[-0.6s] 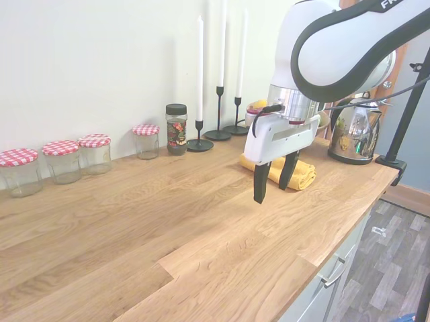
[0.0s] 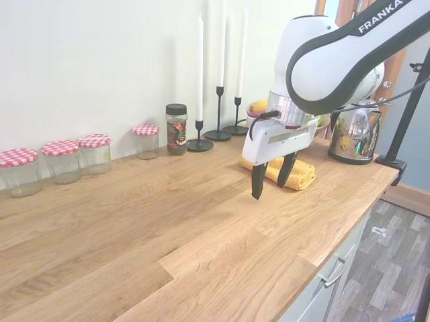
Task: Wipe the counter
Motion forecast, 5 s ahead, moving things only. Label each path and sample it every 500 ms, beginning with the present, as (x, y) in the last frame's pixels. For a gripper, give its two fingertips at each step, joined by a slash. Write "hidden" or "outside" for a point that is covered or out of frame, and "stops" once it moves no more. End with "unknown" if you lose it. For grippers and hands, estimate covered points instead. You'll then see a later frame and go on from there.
yellow towel: (279, 169) (279, 169) (279, 169) (279, 169) (279, 169) (278, 168) (278, 168) (277, 168) (270, 170) (256, 178) (234, 193)
robot gripper: (256, 199)/(280, 187) (261, 177)/(284, 169) (265, 159)/(286, 154) (262, 159)/(284, 154) (263, 164)/(284, 160) (264, 165)/(281, 160) (265, 165)/(278, 160) (266, 164)/(277, 160) (259, 167)/(269, 162) (244, 175)/(254, 169) (221, 190)/(232, 182)

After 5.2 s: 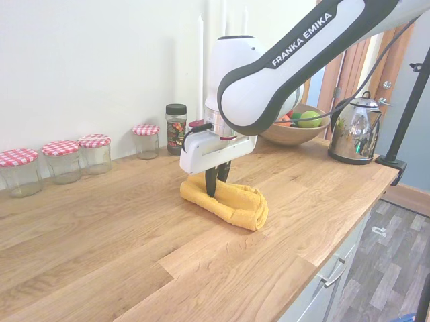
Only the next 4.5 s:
yellow towel: (224, 200) (205, 222) (199, 228) (214, 208) (232, 188) (252, 174) (266, 167) (271, 166) stops
robot gripper: (211, 197)/(221, 188) (188, 217)/(199, 206) (181, 222)/(193, 210) (199, 203)/(210, 193) (219, 184)/(229, 177) (240, 170)/(250, 165) (255, 163)/(265, 159) (261, 162)/(270, 158) (262, 162)/(275, 157) (263, 162)/(279, 156)

